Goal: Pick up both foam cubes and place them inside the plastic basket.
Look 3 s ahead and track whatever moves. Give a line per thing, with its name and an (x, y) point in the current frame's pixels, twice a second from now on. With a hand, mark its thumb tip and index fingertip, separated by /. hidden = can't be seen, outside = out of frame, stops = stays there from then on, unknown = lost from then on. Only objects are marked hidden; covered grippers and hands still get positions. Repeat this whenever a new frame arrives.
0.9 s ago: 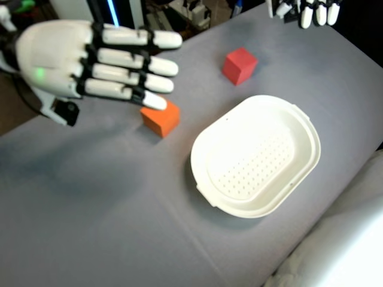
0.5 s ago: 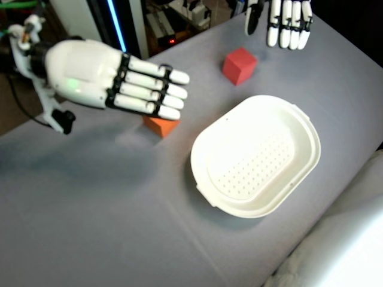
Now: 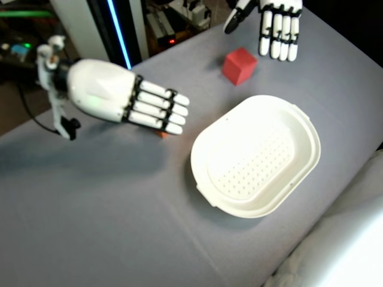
orange foam cube: (160, 117) (160, 115) (160, 114) (162, 113) (177, 115) (201, 125) (224, 139)
red foam cube: (240, 66) (240, 66) (241, 65) (244, 66) (256, 76) (269, 92) (279, 109)
left robot hand: (141, 98)/(189, 102) (145, 108)/(188, 117) (146, 107)/(182, 121) (151, 107)/(181, 124) (164, 109)/(197, 126) (188, 119)/(222, 138) (211, 133)/(245, 154)
right robot hand: (227, 32)/(263, 55) (223, 50)/(245, 79) (227, 53)/(241, 81) (233, 57)/(240, 84) (245, 64)/(256, 93) (257, 82)/(273, 111) (264, 103)/(285, 129)

